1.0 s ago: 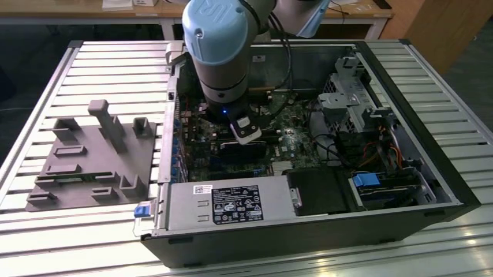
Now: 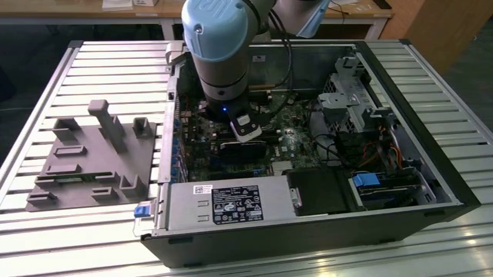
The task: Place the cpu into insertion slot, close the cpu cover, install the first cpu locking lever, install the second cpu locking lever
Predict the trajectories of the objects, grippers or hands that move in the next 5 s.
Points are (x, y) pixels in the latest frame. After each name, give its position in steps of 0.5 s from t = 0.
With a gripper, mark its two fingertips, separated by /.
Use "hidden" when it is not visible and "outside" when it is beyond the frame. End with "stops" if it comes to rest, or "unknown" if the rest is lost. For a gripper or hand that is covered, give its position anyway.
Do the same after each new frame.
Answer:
gripper: (233, 126)/(233, 126) (233, 124)/(233, 124) (233, 122)/(233, 122) (235, 123)/(235, 123) (240, 123)/(240, 123) (245, 123)/(245, 123) (250, 123)/(250, 123) (251, 122)/(251, 122) stops

